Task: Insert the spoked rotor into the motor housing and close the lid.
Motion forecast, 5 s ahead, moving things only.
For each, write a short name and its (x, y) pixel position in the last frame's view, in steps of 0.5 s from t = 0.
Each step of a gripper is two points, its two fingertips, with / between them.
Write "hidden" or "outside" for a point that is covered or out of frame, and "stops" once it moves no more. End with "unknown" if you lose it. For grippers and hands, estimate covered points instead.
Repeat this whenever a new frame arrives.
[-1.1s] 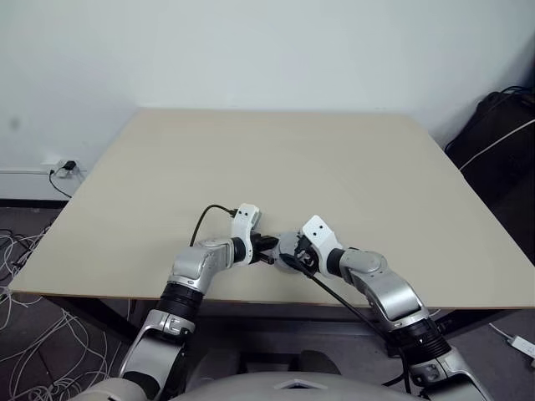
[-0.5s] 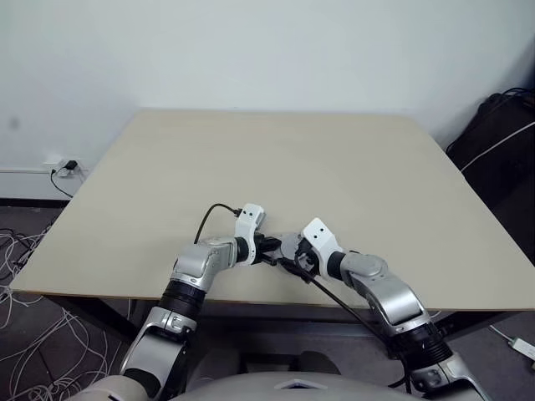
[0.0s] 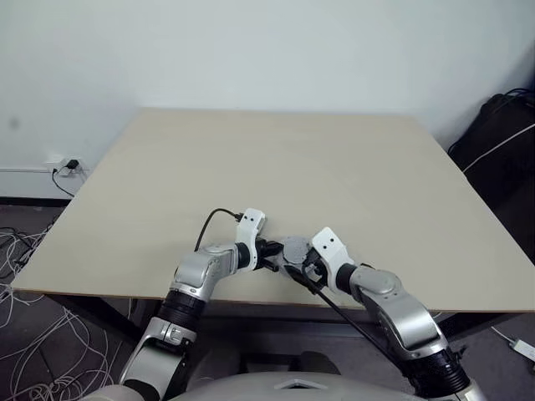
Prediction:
gray round motor housing with lid: (294, 256) (296, 257) (295, 257) (294, 257) (290, 255) (286, 255) (285, 257) (284, 259) (280, 257) (277, 239) (267, 229)
left gripper: (284, 246)/(280, 263) (284, 248)/(280, 265) (284, 248)/(279, 265) (284, 247)/(279, 265) (278, 245)/(274, 263) (275, 243)/(271, 262) (273, 243)/(270, 263) (273, 244)/(269, 264) (268, 238)/(268, 260) (246, 251)/(241, 265) (239, 233)/(237, 249)
right gripper: (284, 266)/(308, 246) (290, 256)/(318, 243) (299, 254)/(320, 253) (295, 250)/(303, 259) (292, 246)/(298, 258) (294, 250)/(298, 261) (292, 255)/(296, 266) (289, 262)/(294, 273) (285, 263)/(292, 274) (287, 243)/(291, 255) (279, 234)/(283, 246)

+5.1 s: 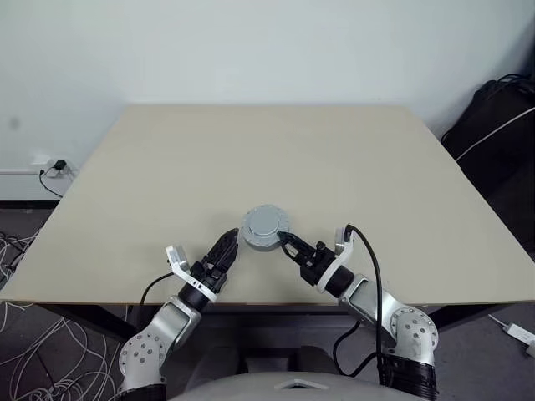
gray round motor housing with lid: (265, 228) (261, 232) (257, 243) (256, 240) (241, 228) (224, 207) (237, 204) (238, 210) stops
left gripper: (238, 228)/(237, 245) (245, 237)/(245, 255) (252, 233)/(248, 255) (251, 235)/(248, 256) (237, 222)/(235, 240) (221, 200)/(220, 215) (234, 196)/(232, 210) (234, 207)/(231, 219) (228, 222)/(220, 231) (231, 237)/(200, 234) (228, 237)/(194, 231)
right gripper: (277, 232)/(281, 245) (274, 236)/(278, 248) (268, 246)/(273, 258) (267, 243)/(273, 256) (273, 244)/(288, 247) (284, 249)/(312, 234) (292, 253)/(321, 237) (293, 257)/(322, 242) (295, 257)/(326, 244) (310, 247)/(344, 241) (318, 250)/(353, 244)

